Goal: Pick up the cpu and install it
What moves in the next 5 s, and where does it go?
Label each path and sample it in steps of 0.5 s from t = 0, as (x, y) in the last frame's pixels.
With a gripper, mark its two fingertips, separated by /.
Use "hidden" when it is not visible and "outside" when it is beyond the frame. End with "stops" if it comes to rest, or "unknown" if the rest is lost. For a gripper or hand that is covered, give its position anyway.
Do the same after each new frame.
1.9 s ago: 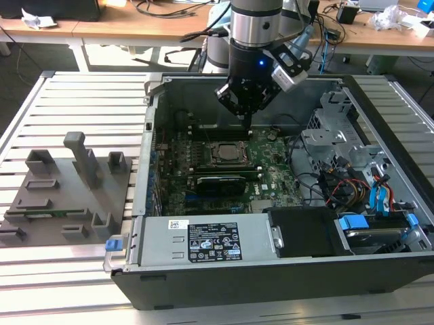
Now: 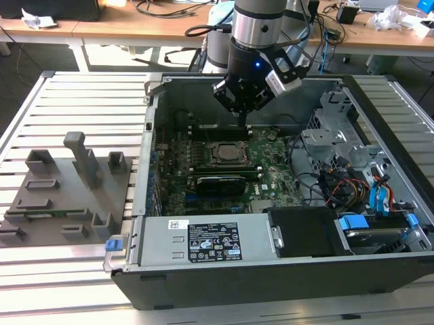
gripper: (238, 133)/(238, 133) (238, 133)/(238, 133) (238, 133)/(238, 133) (236, 133)/(235, 133) (233, 133)/(233, 133) (231, 133)/(230, 133) (229, 133)/(228, 133) (226, 133)/(226, 133) (224, 133)/(223, 133) (222, 133)/(222, 133) (220, 133)/(220, 134)

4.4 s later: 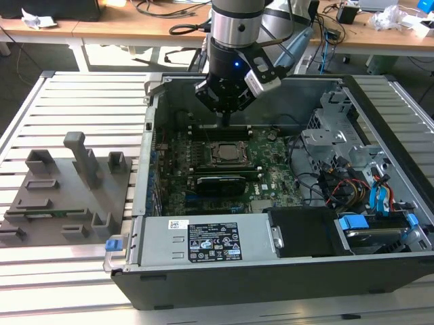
gripper: (222, 133)/(222, 133) (221, 133)/(220, 133) (218, 134)/(218, 134) (216, 135)/(216, 135) (211, 134)/(210, 134) (204, 131)/(203, 131) (196, 128)/(196, 128) (194, 129)/(194, 129) (196, 130)/(196, 130) (201, 130)/(200, 130) (204, 130)/(204, 130)

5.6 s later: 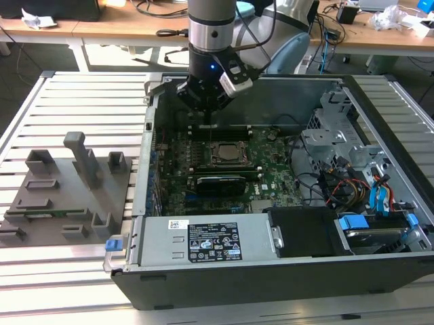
metal CPU socket lever: (211, 132) (220, 134) (224, 135) stops
gripper: (206, 131)/(206, 131) (208, 131)/(208, 131) (212, 131)/(212, 131) (212, 132)/(212, 132) (212, 135)/(212, 135) (212, 136)/(212, 136) (213, 140)/(212, 140) stops

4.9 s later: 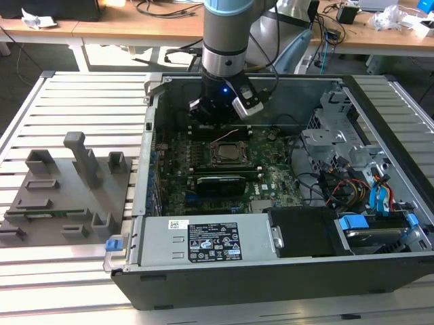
gripper: (215, 141)/(215, 141) (217, 141)/(217, 141) (219, 141)/(218, 141) (221, 142)/(221, 142) (222, 143)/(222, 143) (223, 144)/(223, 144) (224, 145)/(224, 145) (225, 146)/(225, 146) (225, 146)/(225, 146) (226, 146)/(226, 146) (229, 146)/(229, 146)

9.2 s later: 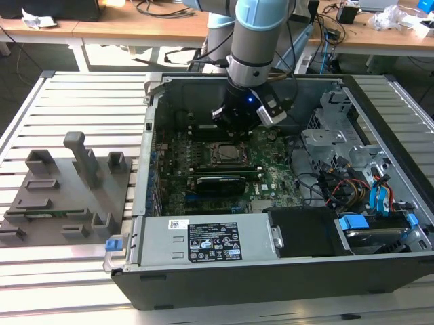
gripper: (233, 147)/(233, 147) (234, 146)/(233, 146) (234, 145)/(233, 145) (234, 145)/(234, 145) (235, 150)/(235, 150) (236, 155)/(236, 155) (237, 156)/(237, 156) (238, 150)/(238, 150) (239, 146)/(239, 146) (239, 147)/(239, 147) (241, 157)/(241, 157)

